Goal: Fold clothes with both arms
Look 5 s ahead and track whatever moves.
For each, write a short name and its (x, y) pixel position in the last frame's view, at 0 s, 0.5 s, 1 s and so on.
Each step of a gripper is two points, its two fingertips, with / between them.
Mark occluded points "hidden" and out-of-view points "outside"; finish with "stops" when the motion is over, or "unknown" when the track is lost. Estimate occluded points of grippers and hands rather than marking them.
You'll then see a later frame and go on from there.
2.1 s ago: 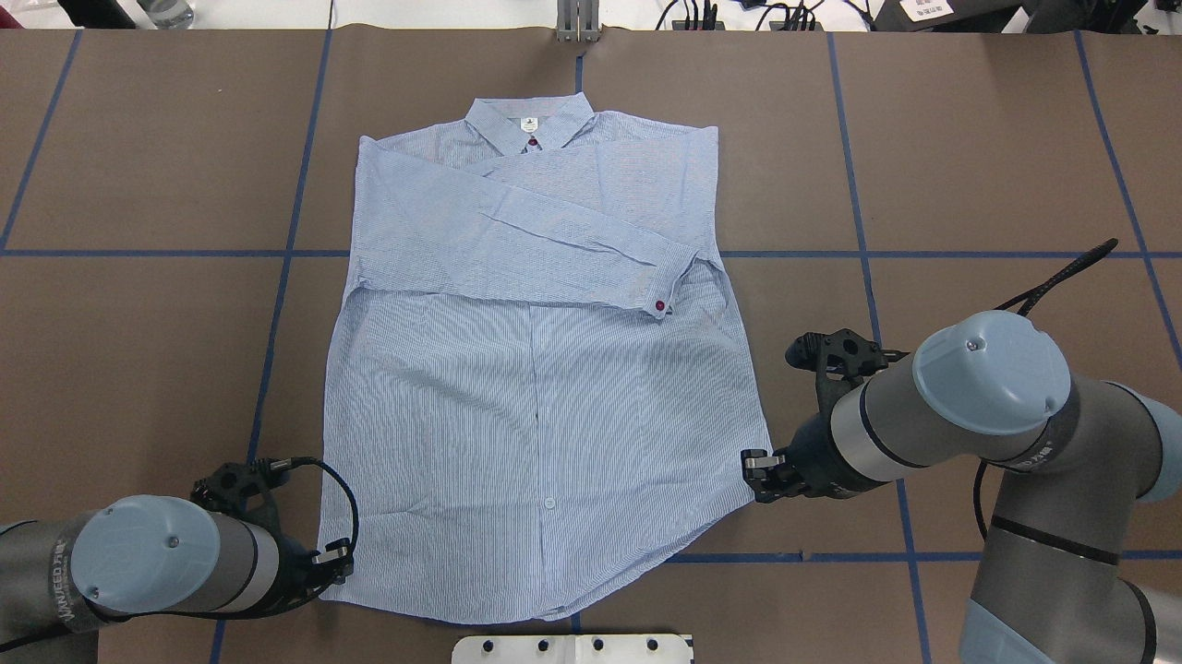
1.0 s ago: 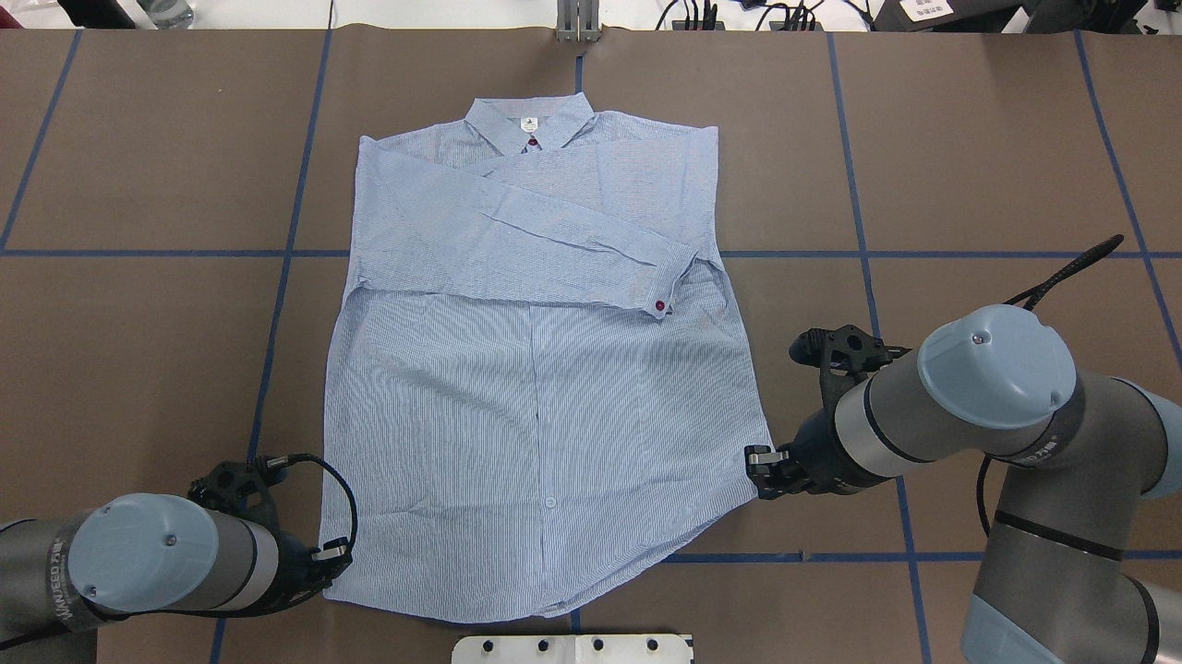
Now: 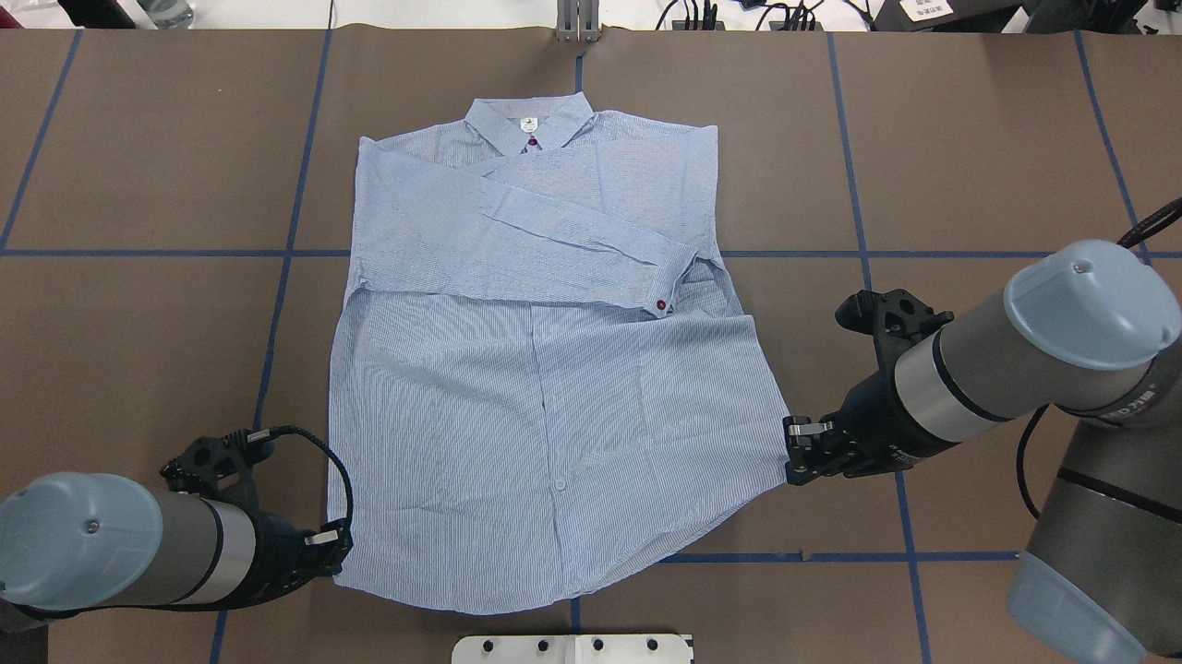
light blue striped shirt: (545, 363) (546, 364) (544, 352) (543, 340) (543, 334) (545, 335) (547, 343) (552, 355) (567, 389) (581, 419) (595, 444)
robot's left gripper: (335, 564)/(336, 564) (319, 552)/(320, 551) (300, 518)/(301, 517) (296, 513)/(297, 512) (295, 513)/(296, 513) (303, 511)/(304, 511) (303, 524)/(304, 524) (300, 537)/(301, 536) (290, 563)/(292, 562) (286, 612)/(287, 611) (289, 635)/(290, 634)
robot's right gripper: (788, 474)/(790, 474) (802, 485)/(803, 486) (802, 477)/(803, 477) (805, 465)/(807, 466) (808, 460)/(810, 460) (808, 453)/(809, 454) (817, 455)/(818, 455) (838, 471)/(839, 471) (865, 516)/(867, 517) (898, 568)/(900, 568) (948, 606)/(949, 606)

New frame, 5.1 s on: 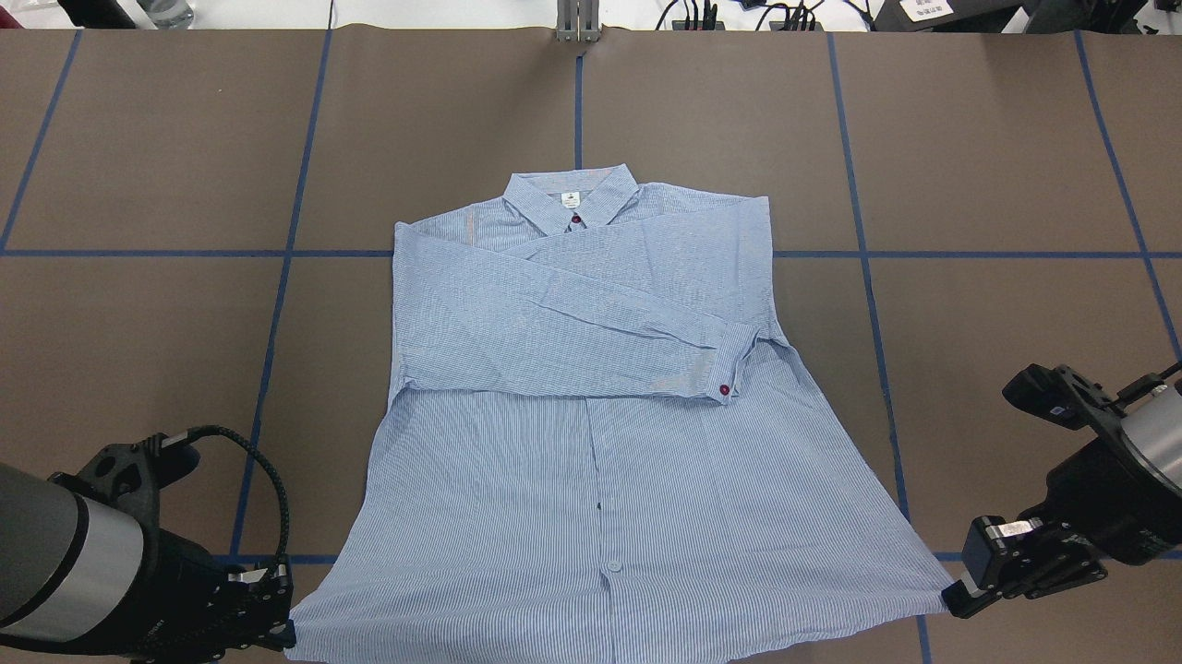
light blue striped shirt: (598, 450) (597, 437) (594, 396) (593, 363) (588, 335) (588, 324) (589, 316) (589, 309) stops
robot's left gripper: (290, 636)/(292, 635) (315, 627)/(316, 627) (314, 565)/(315, 564) (343, 449)/(344, 448) (343, 351)/(344, 350) (355, 292)/(356, 292) (354, 253)/(355, 252) (352, 220)/(352, 219) (362, 213)/(363, 213) (376, 206)/(377, 206) (375, 208)/(376, 207)
robot's right gripper: (949, 604)/(950, 604) (915, 552)/(917, 552) (886, 474)/(887, 474) (855, 374)/(856, 374) (830, 296)/(830, 296) (814, 249)/(815, 250) (809, 212)/(810, 213) (808, 191)/(809, 192) (800, 186)/(801, 187) stops

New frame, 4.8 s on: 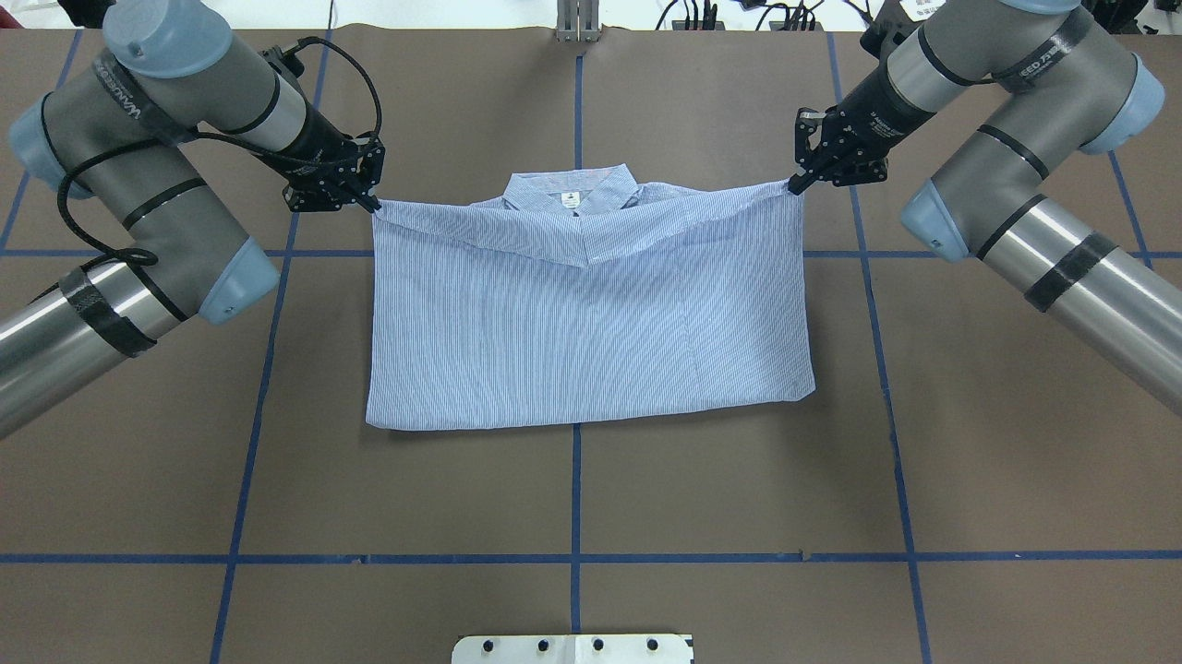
light blue striped shirt: (589, 304) (589, 303) (589, 303) (589, 304) (589, 304) (589, 304) (589, 304) (589, 304) (589, 305) (592, 311) (616, 338)
robot's left gripper: (375, 207)/(376, 207) (377, 207)/(377, 206) (380, 204)/(382, 203) (354, 209)/(400, 178) (339, 210)/(400, 169) stops
robot's right gripper: (792, 188)/(793, 189) (789, 186)/(790, 187) (775, 177)/(783, 182) (761, 164)/(806, 191) (775, 228)/(832, 258) (761, 326)/(821, 346) (768, 360)/(828, 378) (766, 374)/(827, 392) (774, 382)/(818, 395) (793, 392)/(794, 392) (819, 442)/(820, 443)

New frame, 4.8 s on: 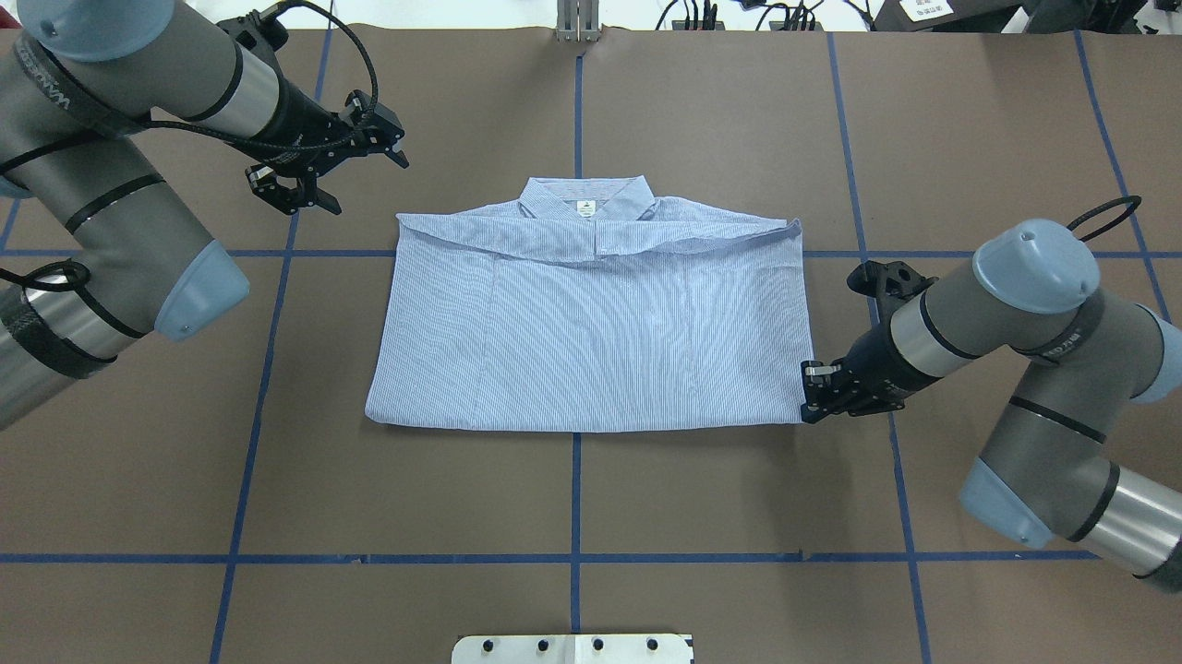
light blue striped shirt: (595, 315) (657, 389) (706, 485) stops
robot's left gripper: (342, 206)/(403, 165) (342, 205)/(404, 163) (339, 206)/(401, 164) (346, 220)/(409, 179) (403, 346)/(468, 308) (446, 468)/(508, 429) (437, 485)/(495, 450) (437, 487)/(485, 457) (446, 492)/(482, 471) (466, 483)/(468, 482) (469, 465)/(469, 465)
robot's right gripper: (805, 417)/(806, 417) (856, 530)/(857, 530) outside (854, 649)/(896, 659) (813, 390)/(879, 424) (848, 275)/(909, 312) (848, 265)/(909, 300) stops

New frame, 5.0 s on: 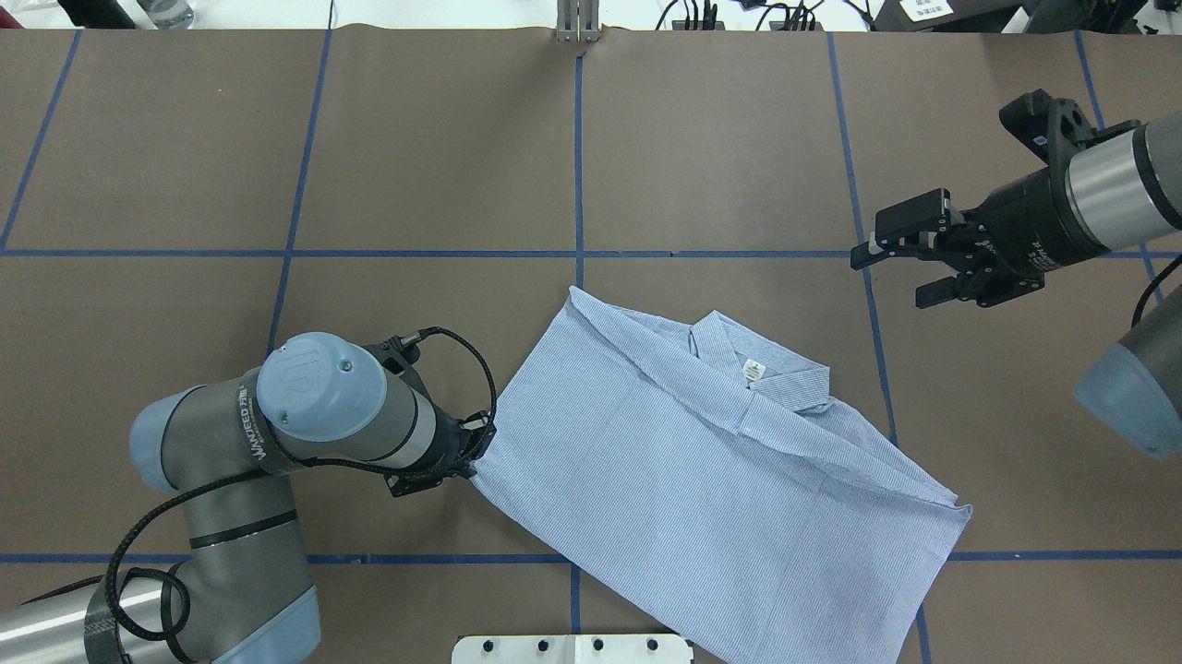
light blue striped shirt: (713, 489) (703, 471) (685, 442) (656, 403) (644, 365) (629, 337) (619, 326) stops
robot's left gripper: (469, 467)/(470, 467) (463, 403)/(464, 403) (478, 307)/(479, 306) (494, 217)/(494, 217) (542, 154)/(542, 154) (533, 127)/(533, 127) (515, 121)/(526, 111) (458, 169)/(505, 130) (369, 208)/(431, 174) (319, 249)/(386, 222) (319, 256)/(386, 228)
robot's right gripper: (852, 262)/(913, 297) (856, 258)/(916, 293) (858, 254)/(918, 290) (859, 250)/(919, 286) (862, 246)/(922, 282) (865, 238)/(925, 276) (858, 238)/(918, 274) (813, 256)/(875, 279) (730, 302)/(801, 304) (666, 357)/(737, 340) (674, 390)/(741, 370)

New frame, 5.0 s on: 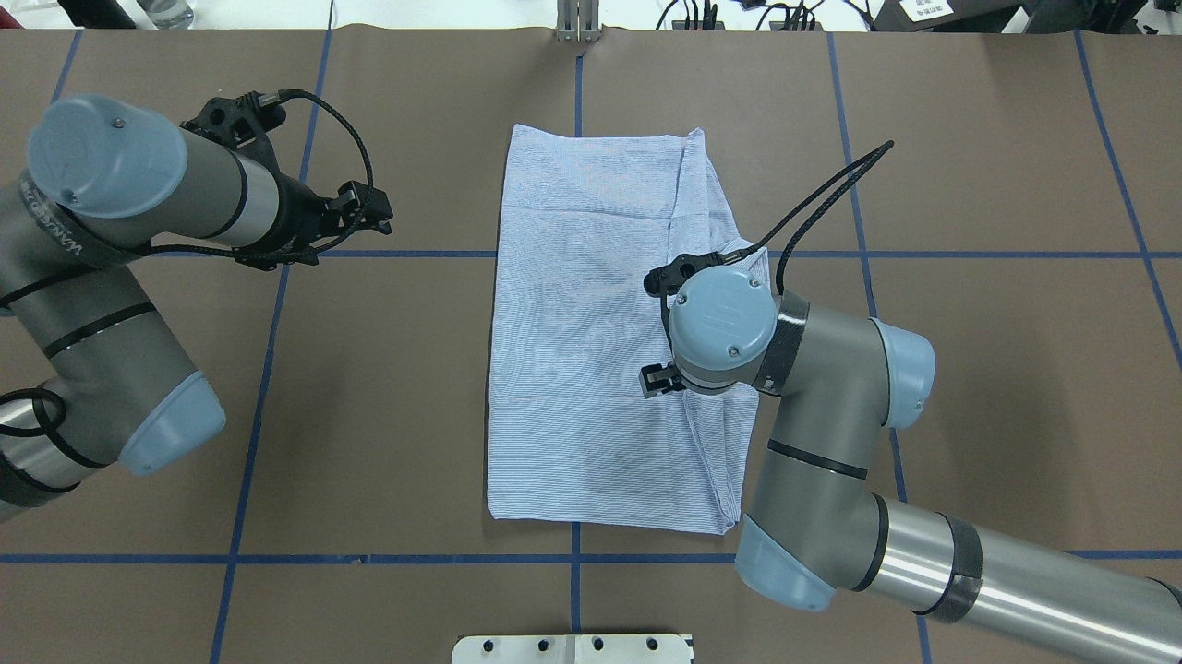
robot's left gripper: (319, 256)/(386, 228) (322, 256)/(389, 229) (325, 255)/(392, 227) (326, 255)/(392, 227) (328, 257)/(395, 230) (331, 258)/(398, 231) (331, 257)/(399, 230) (361, 290)/(428, 265) (438, 421)/(503, 389) (481, 521)/(543, 485) (485, 528)/(539, 496)
robot's right gripper: (673, 389)/(740, 369) (684, 400)/(748, 379) (688, 401)/(752, 379) (702, 392)/(766, 369) (732, 384)/(797, 362) (780, 381)/(847, 358) (762, 356)/(830, 333) (736, 352)/(808, 332) (737, 366)/(813, 354) (746, 380)/(825, 370) (746, 386)/(825, 377)

